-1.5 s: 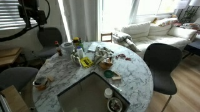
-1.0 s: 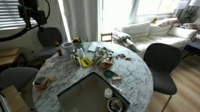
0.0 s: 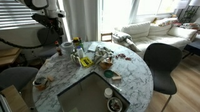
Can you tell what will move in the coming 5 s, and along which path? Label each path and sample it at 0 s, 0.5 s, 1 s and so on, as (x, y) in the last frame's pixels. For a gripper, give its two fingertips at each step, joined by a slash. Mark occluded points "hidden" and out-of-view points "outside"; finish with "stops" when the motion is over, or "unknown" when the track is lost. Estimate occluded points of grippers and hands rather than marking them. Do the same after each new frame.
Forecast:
clear plastic container: (68, 49) (68, 49) (68, 49) (68, 49) (68, 49) (68, 49) (68, 47) (65, 40) (59, 34) (57, 45) (58, 62)
silver tin can: (68, 51) (68, 51) (68, 51) (68, 51) (68, 51) (68, 50) (68, 48) (66, 42) (60, 35) (58, 47) (58, 63)
gripper: (61, 39)/(54, 35) (62, 42)/(55, 37) (65, 42)/(60, 36) (67, 46)/(62, 40) (68, 47)/(65, 43) (67, 48)/(66, 46) (68, 46)/(68, 46) (66, 40)/(66, 39) (59, 33)/(58, 32) (53, 40)/(53, 39) (56, 59)/(56, 59)

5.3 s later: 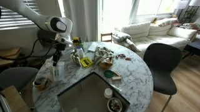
clear plastic container: (57, 71) (61, 71) (65, 71) (67, 72) (67, 72) (67, 72) (66, 72) (66, 72) (65, 71) (65, 71) (67, 72)
silver tin can: (57, 72) (61, 72) (65, 72) (66, 73) (67, 73) (66, 73) (66, 73) (66, 73) (65, 72) (65, 72) (67, 73)
gripper: (55, 66)/(55, 66) (62, 64)/(65, 62) (63, 63)/(70, 59) (63, 63)/(70, 59) (62, 69)/(67, 64) (62, 70)/(68, 65) (55, 73)/(66, 68) (50, 73)/(62, 70) (47, 72)/(59, 69) (39, 73)/(52, 72) (42, 76)/(55, 76)

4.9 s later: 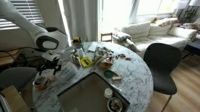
clear plastic container: (67, 72) (69, 73) (71, 75) (72, 75) (70, 74) (68, 74) (68, 72) (68, 72) (67, 72) (65, 71) (64, 70)
silver tin can: (67, 73) (69, 74) (71, 75) (71, 76) (70, 75) (68, 74) (68, 73) (68, 73) (67, 72) (66, 71) (65, 70)
gripper: (40, 75)/(53, 75) (47, 78)/(60, 78) (49, 78)/(62, 79) (47, 79)/(61, 80) (57, 78)/(69, 78) (59, 77)/(70, 78) (60, 77)/(71, 79) (61, 77)/(71, 78) (58, 77)/(69, 79) (51, 71)/(63, 73) (53, 69)/(66, 71)

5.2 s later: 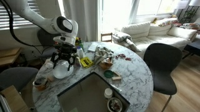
clear plastic container: (63, 69) (68, 68) (72, 69) (75, 71) (75, 73) (74, 75) (80, 65) (81, 62) (78, 65) (76, 69) (73, 70)
silver tin can: (65, 69) (64, 70) (63, 70) (63, 70) (62, 70) (61, 70) (61, 70) stops
gripper: (55, 69)/(68, 71) (60, 68)/(73, 69) (68, 71)/(79, 70) (68, 70)/(80, 68) (68, 69)/(80, 66) (66, 72)/(79, 69) (72, 61)/(82, 56) (72, 60)/(82, 53) (68, 65)/(77, 58) (66, 70)/(75, 63) (67, 69)/(75, 62)

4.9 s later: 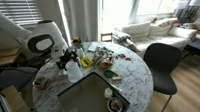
clear plastic container: (74, 72) (73, 65) (72, 58) (71, 62) (70, 65) (74, 67) (74, 70) (72, 70) (70, 69) (75, 66) (77, 65)
silver tin can: (63, 70) (62, 70) (62, 70) (60, 70) (57, 71) (57, 71) (57, 71) (58, 71) (58, 70) (61, 69) (62, 69)
gripper: (67, 70)/(75, 63) (67, 65)/(75, 57) (65, 58)/(73, 50) (64, 58)/(72, 50) (62, 65)/(71, 58) (66, 65)/(75, 59) (67, 67)/(76, 62) (66, 66)/(76, 63) (64, 65)/(74, 62) (67, 63)/(76, 60) (69, 63)/(77, 59)

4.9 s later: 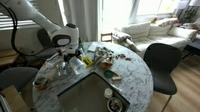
clear plastic container: (77, 65) (77, 64) (76, 64) (76, 65) (76, 65) (75, 65) (75, 65) (75, 65) (75, 64) (77, 62) (76, 61)
gripper: (69, 63)/(77, 59) (69, 62)/(76, 57) (66, 62)/(74, 57) (66, 61)/(73, 57) (68, 59)/(76, 54) (63, 60)/(73, 56) (60, 64)/(72, 61) (62, 66)/(74, 65) (66, 67)/(73, 67) (70, 65)/(71, 65) (69, 61)/(70, 61)

